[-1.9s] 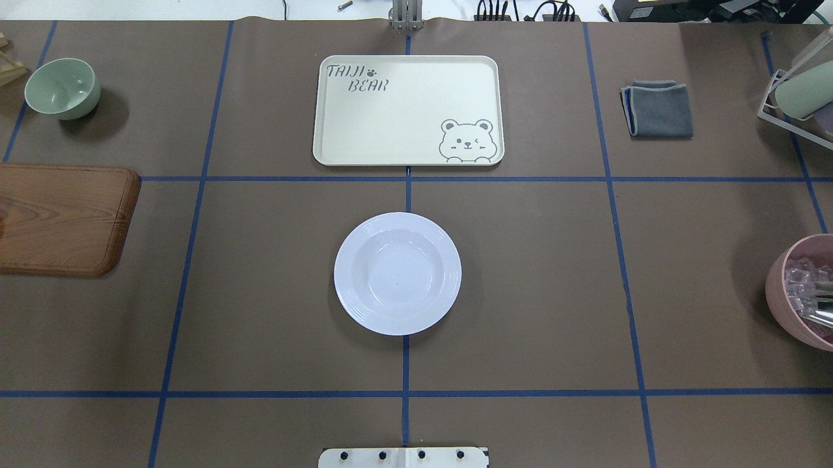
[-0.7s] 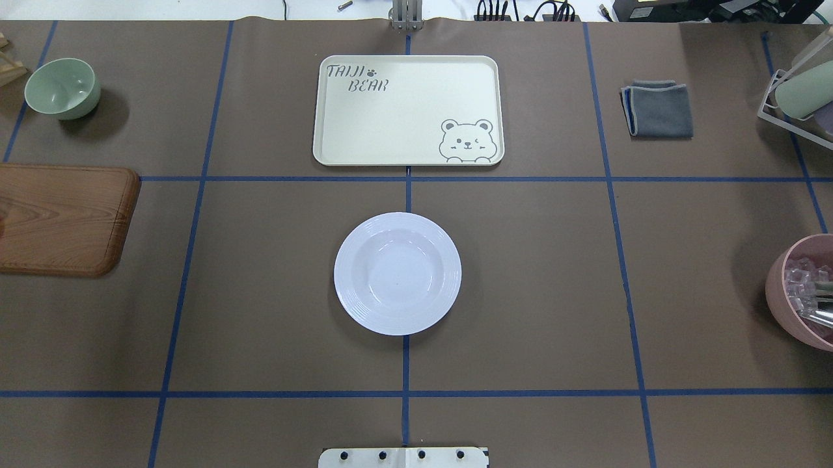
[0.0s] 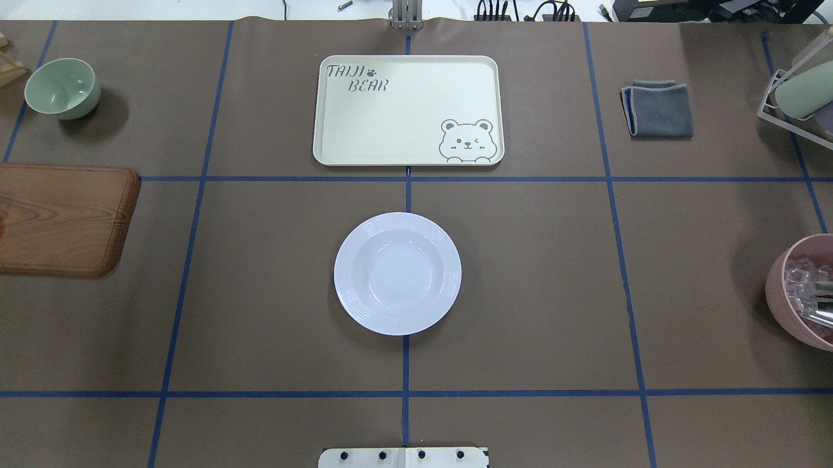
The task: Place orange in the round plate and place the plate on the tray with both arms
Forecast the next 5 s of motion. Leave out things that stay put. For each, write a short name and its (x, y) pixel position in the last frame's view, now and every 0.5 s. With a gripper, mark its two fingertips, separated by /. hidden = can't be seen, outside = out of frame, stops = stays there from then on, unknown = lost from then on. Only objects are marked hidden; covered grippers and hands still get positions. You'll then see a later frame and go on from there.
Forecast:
robot's left gripper: outside outside outside outside outside outside outside outside outside outside outside/(13, 152)

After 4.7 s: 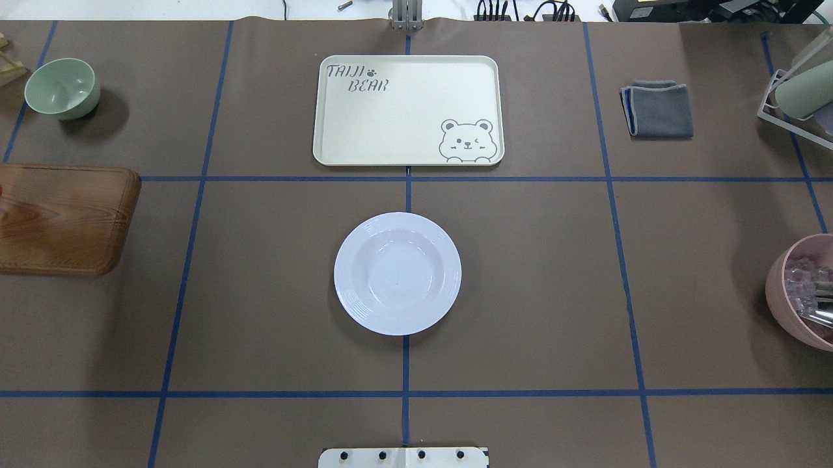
orange: hidden hidden (179, 135) (292, 203) (366, 252) (384, 272) (409, 288) stops
robot's left gripper: outside outside/(41, 119) (185, 143)/(226, 133) (309, 223)/(347, 208) (351, 262)/(387, 251) (361, 274)/(400, 263) (345, 232)/(392, 215) (231, 160)/(279, 147) (107, 93)/(161, 93) (26, 61)/(85, 60) outside/(45, 48)
robot's right gripper: outside outside outside outside outside outside outside (784, 141)/(827, 147) (653, 145)/(690, 160) (551, 160)/(587, 180) (468, 196)/(501, 218)

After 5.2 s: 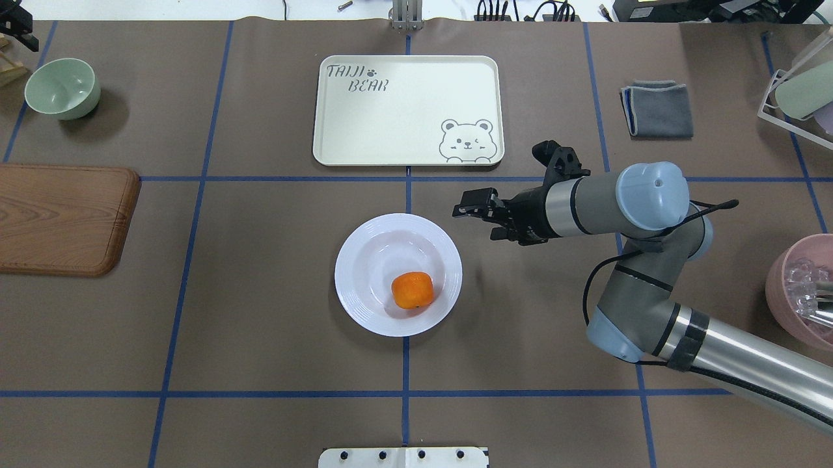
orange: (413, 290) (413, 290) (413, 290) (413, 290) (413, 290) (413, 290) (412, 290) (409, 290) (397, 293) (384, 294) (365, 288)
robot's right gripper: (449, 211)/(482, 232) (437, 225)/(467, 245) (432, 238)/(462, 257) (428, 247)/(455, 267) (422, 250)/(448, 271) (417, 255)/(443, 276) (416, 256)/(441, 276) (417, 259)/(436, 274) (417, 260)/(432, 272) (417, 261)/(425, 269) (416, 261)/(424, 268)

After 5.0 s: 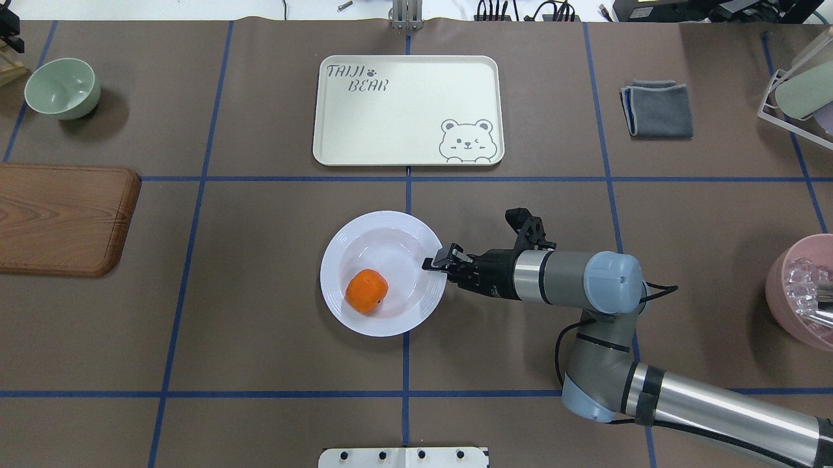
orange: (366, 290) (354, 260) (374, 237) (361, 218) (349, 200) (345, 169) (362, 108) (379, 81) (392, 77) (399, 88) (414, 110)
white round plate: (383, 273) (377, 267) (372, 264) (368, 245) (363, 225) (364, 193) (376, 131) (389, 101) (401, 95) (404, 101) (407, 106)
robot's right gripper: (417, 261)/(424, 268) (413, 260)/(417, 265) (409, 258)/(411, 260) (403, 250)/(405, 252) (399, 240)/(401, 242) (405, 201)/(406, 203) (413, 138)/(414, 140) (414, 114)/(416, 116) (425, 107)/(427, 110) (425, 105)/(433, 121) (451, 128)/(481, 155)

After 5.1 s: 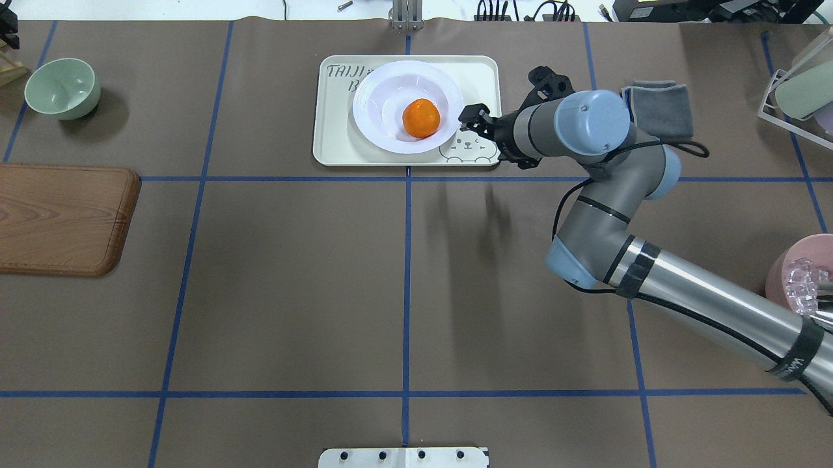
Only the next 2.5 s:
orange: (420, 118) (402, 117) (410, 112) stops
robot's left gripper: outside/(10, 42) outside/(11, 46) outside/(2, 74) outside outside outside
robot's right gripper: (461, 129)/(495, 155) (571, 85)/(612, 108) (722, 88)/(773, 93) outside outside outside

